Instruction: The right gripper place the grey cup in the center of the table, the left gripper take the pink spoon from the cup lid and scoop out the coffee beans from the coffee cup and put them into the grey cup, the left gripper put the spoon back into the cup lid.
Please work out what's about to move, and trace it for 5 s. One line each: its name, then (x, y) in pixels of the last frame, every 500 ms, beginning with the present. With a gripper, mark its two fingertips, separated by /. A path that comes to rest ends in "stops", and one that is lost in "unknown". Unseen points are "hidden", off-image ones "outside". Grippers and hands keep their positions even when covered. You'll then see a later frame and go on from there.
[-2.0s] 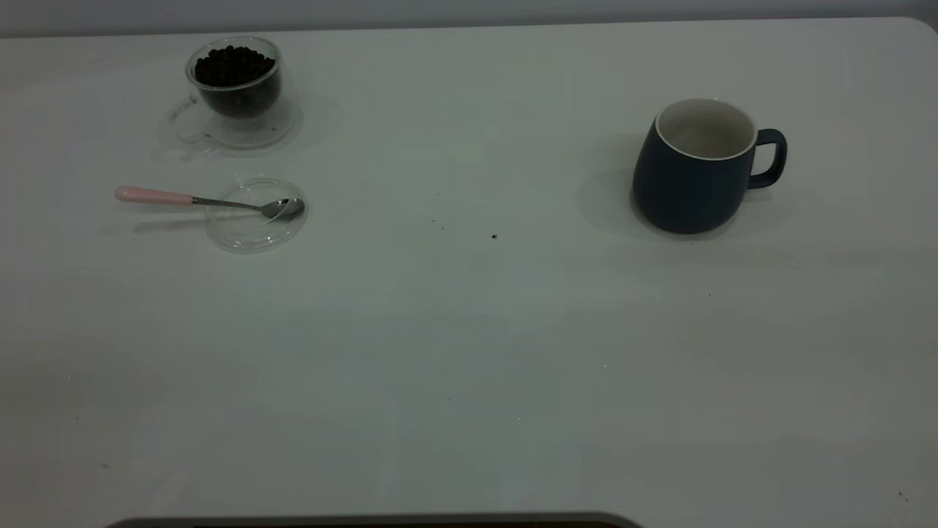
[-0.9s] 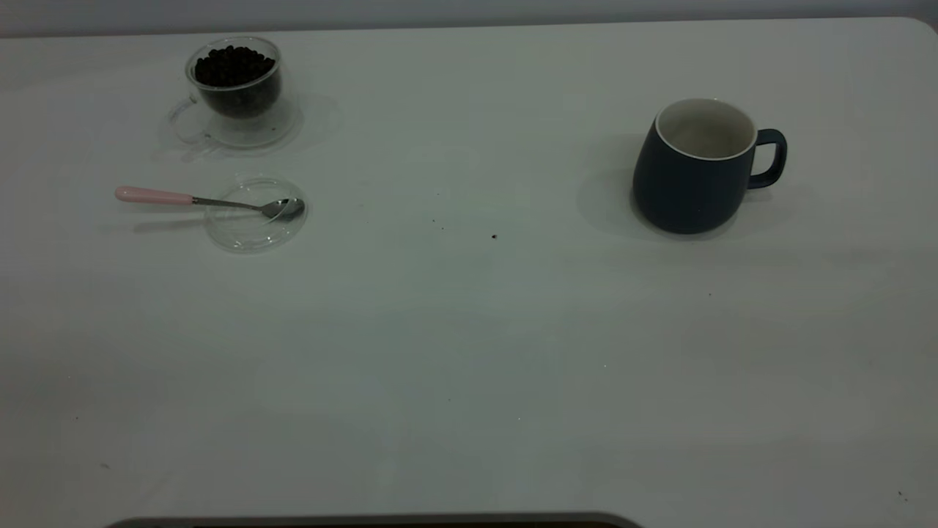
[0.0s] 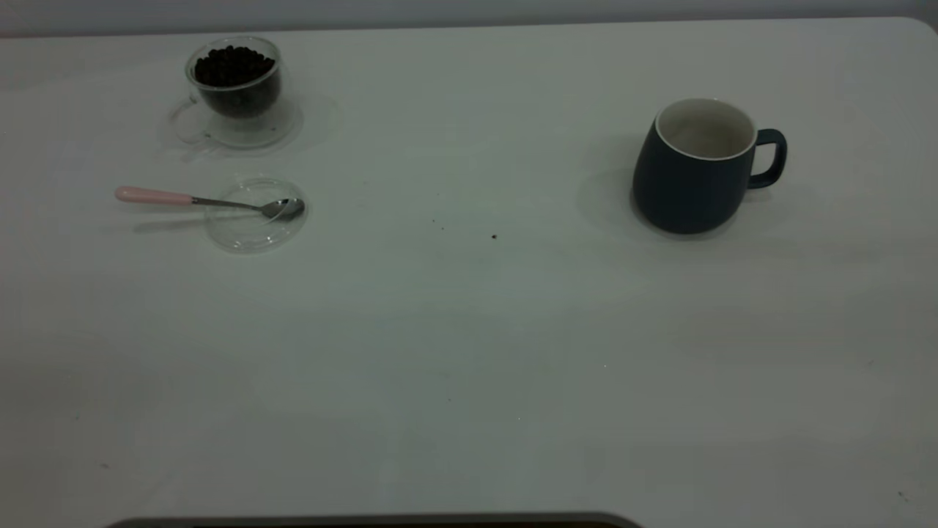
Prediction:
dark grey mug: (701, 166) (701, 166) (701, 166) (700, 166) (698, 166) (661, 163) (537, 153) (484, 152) stops
robot's right gripper: outside outside outside (891, 165)/(920, 118) (824, 181)/(836, 130) (729, 181)/(739, 128) (566, 167)/(589, 114) (493, 168)/(516, 112) outside outside outside

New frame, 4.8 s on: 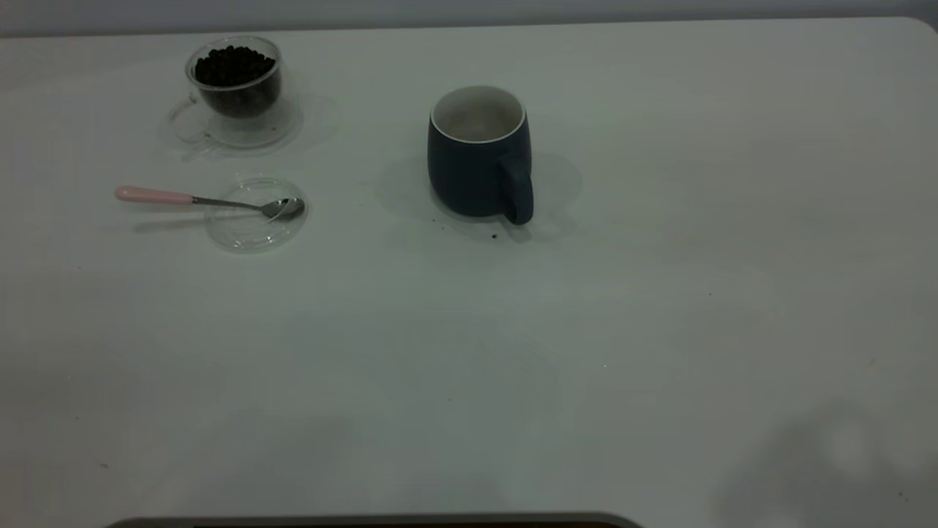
robot's left gripper: outside outside outside outside outside outside outside outside outside outside (11, 193)/(38, 155)

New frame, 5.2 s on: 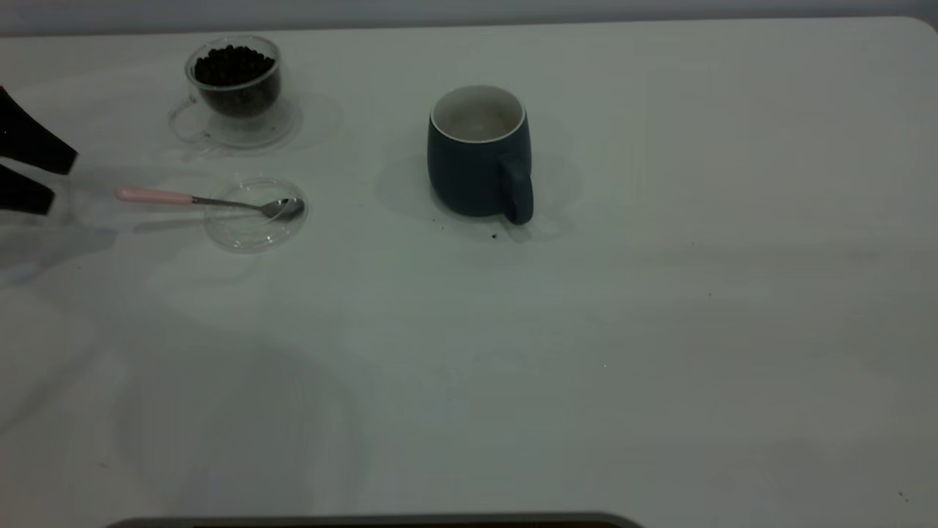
pink-handled spoon: (210, 202) (210, 202) (210, 201) (212, 195) (214, 189) (207, 188) (175, 173) (152, 113) (140, 43) (141, 17) (152, 27)
robot's left gripper: (51, 202)/(73, 164) (125, 216)/(142, 181) (154, 211)/(167, 182) (158, 202)/(165, 187) (164, 185)/(167, 177) (157, 185)/(159, 177) (119, 183)/(121, 175) (99, 101)/(102, 94) (80, 27)/(82, 19) (86, 14)/(89, 7) (88, 9)/(91, 6)

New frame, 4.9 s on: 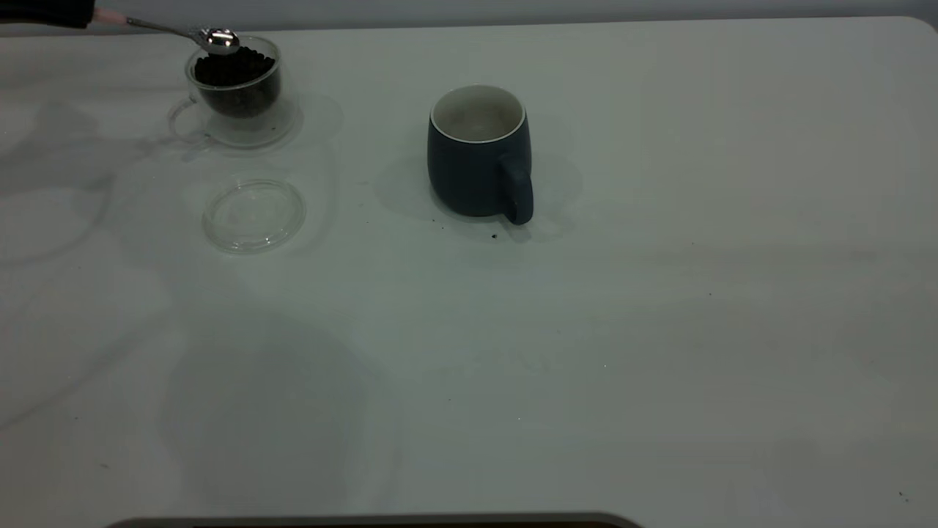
pink-handled spoon: (147, 25) (170, 33) (175, 49) (179, 63) (176, 63) (166, 59) (155, 54) (149, 51) (162, 59) (175, 67) (176, 68)
robot's left gripper: (88, 10)/(91, 7) (121, 19)/(124, 17) (126, 34)/(130, 34) (131, 52)/(135, 49) (129, 54)/(133, 48) (112, 46)/(115, 37) (106, 51)/(107, 41) (97, 48)/(98, 39) (125, 62)/(127, 55) (133, 66)/(135, 58) (126, 63)/(129, 54)

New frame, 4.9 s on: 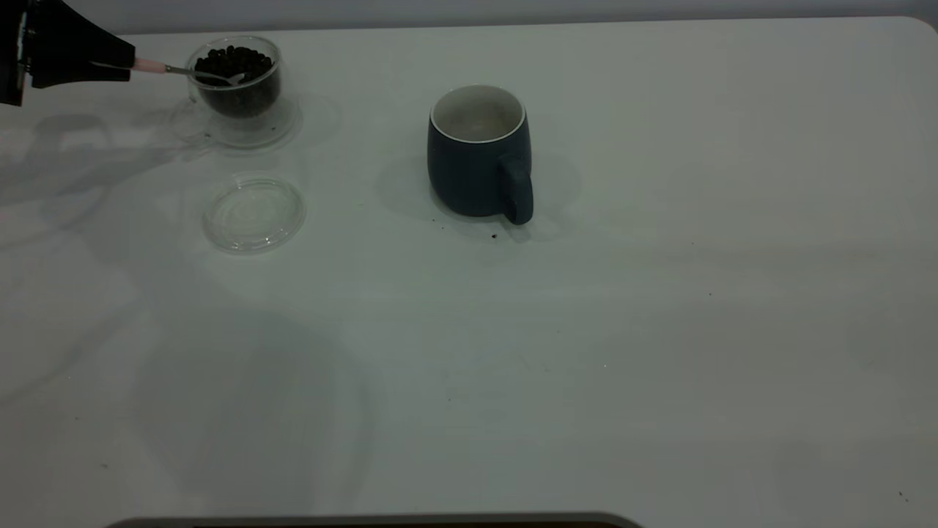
pink-handled spoon: (179, 70) (161, 56) (153, 49) (163, 35) (183, 25) (238, 17) (338, 24) (383, 43) (393, 59) (393, 76) (401, 61)
robot's left gripper: (129, 66)/(132, 57) (110, 54)/(112, 44) (107, 68)/(108, 57) (117, 56)/(117, 45) (113, 13)/(113, 2) (185, 16)/(186, 5) (293, 18)/(295, 7) (332, 29)/(335, 19) (347, 49)/(351, 41) (346, 59)/(350, 55) (351, 45)/(354, 44)

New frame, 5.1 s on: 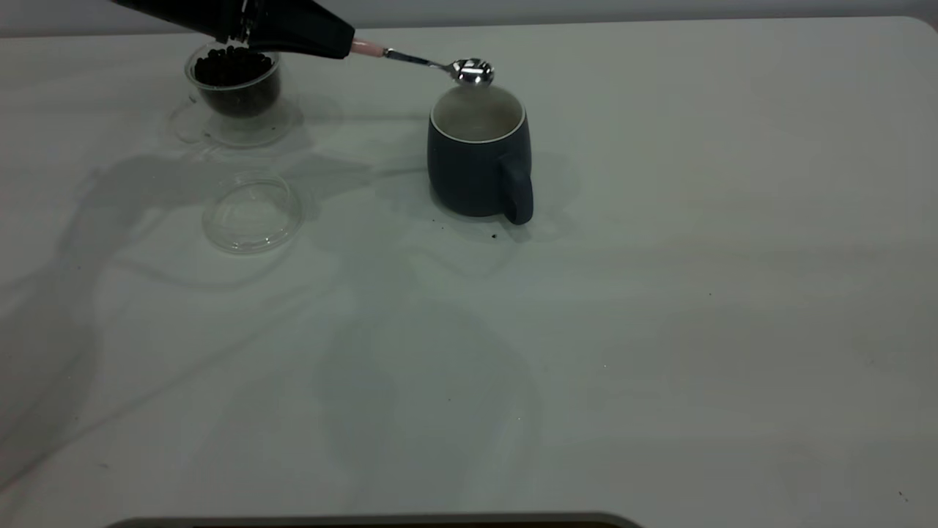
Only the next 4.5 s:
pink-handled spoon: (403, 57) (358, 19) (220, 69) (211, 124) (203, 179) (205, 207) (215, 208) stops
robot's left gripper: (354, 41)/(357, 39) (292, 4)/outside (136, 77)/(135, 69) (91, 175)/(94, 166) (117, 218)/(120, 209) (163, 217)/(166, 209) (160, 227)/(171, 200) (136, 237)/(160, 205) (32, 81)/(71, 57) outside

